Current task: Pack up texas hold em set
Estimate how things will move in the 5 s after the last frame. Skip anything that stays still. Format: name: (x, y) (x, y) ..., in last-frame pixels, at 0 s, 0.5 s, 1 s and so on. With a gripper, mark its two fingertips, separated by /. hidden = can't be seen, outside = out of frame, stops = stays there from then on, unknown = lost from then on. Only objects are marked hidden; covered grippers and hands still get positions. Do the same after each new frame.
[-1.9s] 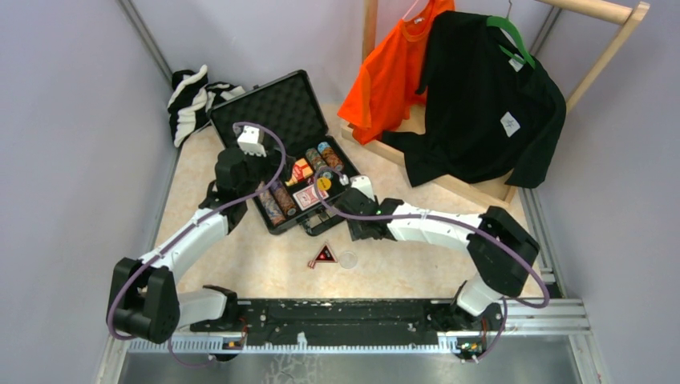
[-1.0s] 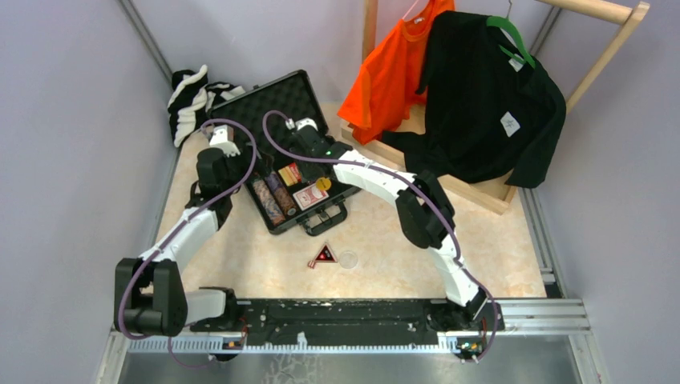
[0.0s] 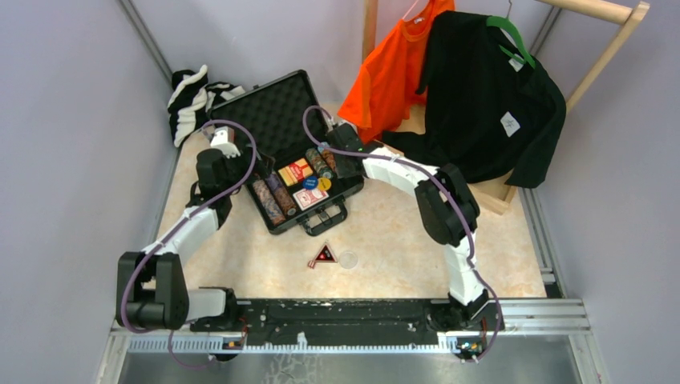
robot's right gripper: (342, 172)/(351, 170) (343, 172)/(343, 172) (338, 177)/(338, 177) (339, 177)/(339, 177) (338, 178)/(338, 177) (330, 187)/(331, 187) (325, 184)/(325, 184) (335, 190)/(357, 182) (343, 252)/(367, 237) (338, 266)/(360, 251) (341, 263)/(353, 255)

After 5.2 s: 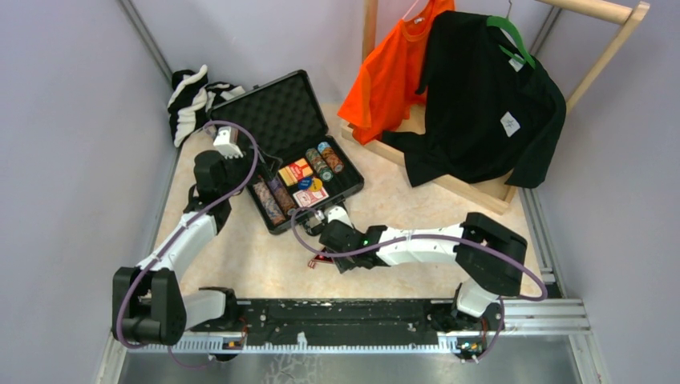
robot's right gripper: (340, 262)/(351, 254) (331, 261)/(352, 248) (330, 272)/(348, 258) (337, 269)/(356, 256) (335, 269)/(352, 257) (336, 266)/(348, 257) (342, 264)/(354, 256) (325, 225)/(339, 217) (304, 198)/(316, 190) (298, 202)/(319, 188) (317, 222)/(340, 207)

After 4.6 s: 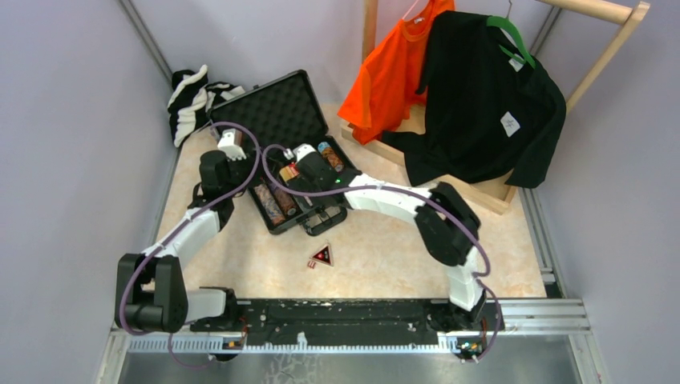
small red die: (311, 264) (311, 264) (311, 264) (311, 264) (310, 267) (293, 280) (283, 299) stops
robot's right gripper: (304, 202)/(325, 188) (315, 241)/(339, 225) (302, 251)/(330, 239) (302, 257)/(330, 247) (309, 257)/(333, 250) (313, 255)/(325, 251) (307, 255)/(331, 247) (295, 243)/(320, 233) (301, 240)/(327, 231) (305, 240)/(325, 232) (300, 247)/(325, 236)

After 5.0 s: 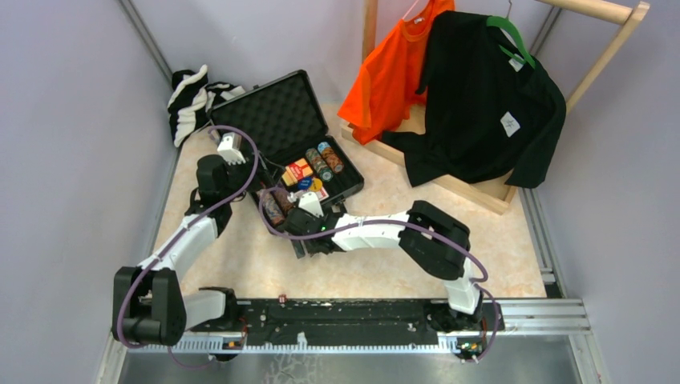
robot's left gripper: (263, 170)/(284, 168) (263, 170)/(284, 168) (263, 170)/(284, 168) (263, 170)/(284, 168) (264, 170)/(285, 168) (264, 170)/(285, 168) (264, 170)/(285, 168) (264, 170)/(285, 168) (264, 170)/(285, 168) (261, 170)/(283, 167) (248, 171)/(271, 164)
robot's right gripper: (303, 247)/(328, 237) (308, 248)/(329, 240) (307, 250)/(329, 240) (307, 249)/(328, 238) (306, 249)/(325, 238) (302, 248)/(322, 235) (304, 247)/(320, 237) (309, 248)/(325, 238) (302, 234)/(318, 224) (301, 190)/(318, 181) (293, 186)/(309, 177)

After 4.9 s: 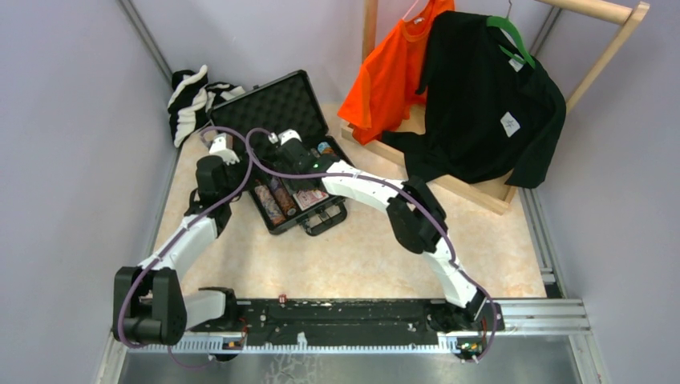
robot's right gripper: (292, 184)/(308, 176) (300, 184)/(323, 172) (286, 266)/(303, 246) (285, 307)/(299, 286) (280, 314)/(292, 294) (279, 308)/(291, 291) (280, 308)/(291, 292) (278, 302)/(286, 289) (280, 300)/(285, 293) (280, 296)/(284, 290) (286, 252)/(290, 247)

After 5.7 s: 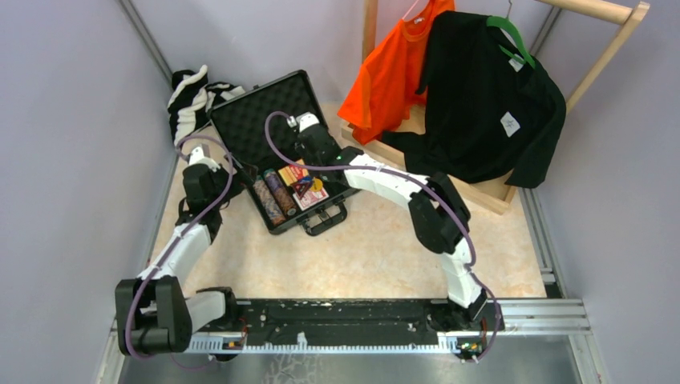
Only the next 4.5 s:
robot's left gripper: (233, 180)/(254, 167) (232, 179)/(253, 167) (233, 181)/(254, 168) (235, 181)/(255, 169) (235, 181)/(256, 169) (237, 181)/(257, 169) (241, 176)/(262, 166) stops
robot's right gripper: (308, 165)/(314, 162) (297, 176)/(302, 173) (284, 189)/(289, 185) (280, 188)/(291, 179) (286, 185)/(288, 184) (289, 187)/(291, 186) (293, 173)/(317, 162) (351, 165)/(365, 161) (356, 175)/(359, 175) (357, 192)/(359, 192)

